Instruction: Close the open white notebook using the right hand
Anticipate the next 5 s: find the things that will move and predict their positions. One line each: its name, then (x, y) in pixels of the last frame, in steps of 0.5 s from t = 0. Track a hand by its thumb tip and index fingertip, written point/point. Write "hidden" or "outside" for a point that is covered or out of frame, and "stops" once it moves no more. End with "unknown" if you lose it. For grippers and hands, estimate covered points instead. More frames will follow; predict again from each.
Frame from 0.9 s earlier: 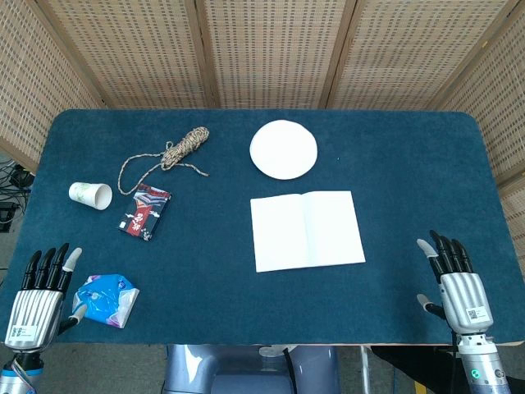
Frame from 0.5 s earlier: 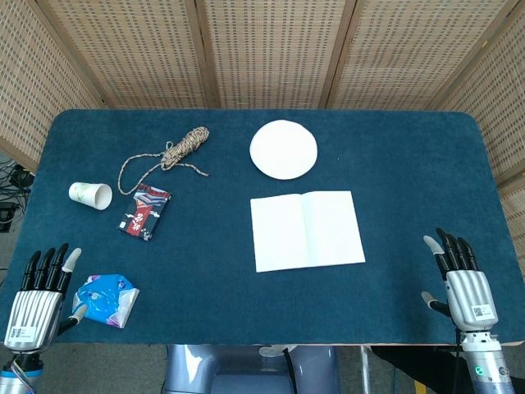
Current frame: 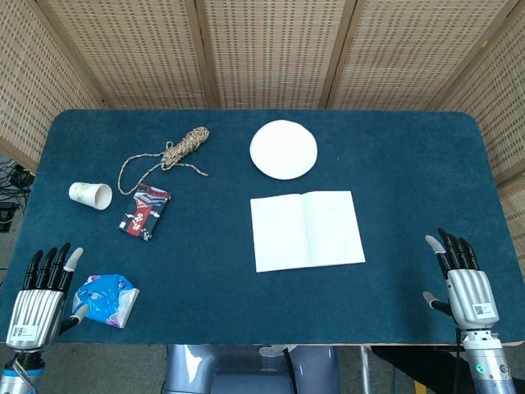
left robot hand: (87, 306)/(81, 249) (84, 302)/(77, 245) (82, 298)/(73, 240) (79, 294)/(68, 238) (78, 294)/(65, 237) (75, 293)/(62, 236) (75, 292)/(62, 235) (75, 292)/(62, 235) (78, 292)/(65, 235) stops
right robot hand: (425, 293)/(427, 236) (401, 272)/(400, 215) (352, 258)/(348, 203) (310, 263)/(302, 209) (294, 267)/(286, 218) (285, 273)/(275, 227) (283, 273)/(273, 228) (285, 272)/(275, 228) (284, 270)/(273, 227) (284, 269)/(274, 225) (286, 255)/(277, 223)

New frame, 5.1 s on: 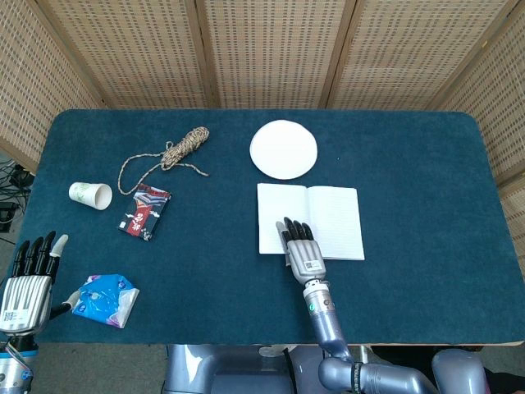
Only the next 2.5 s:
white notebook: (310, 222) (313, 220) (321, 219) (328, 218) (333, 217) (337, 217)
right robot hand: (287, 252)/(277, 222) (293, 250)/(287, 218) (302, 247)/(298, 213) (316, 243)/(315, 209) (336, 239)/(335, 206) (348, 243)/(352, 208)

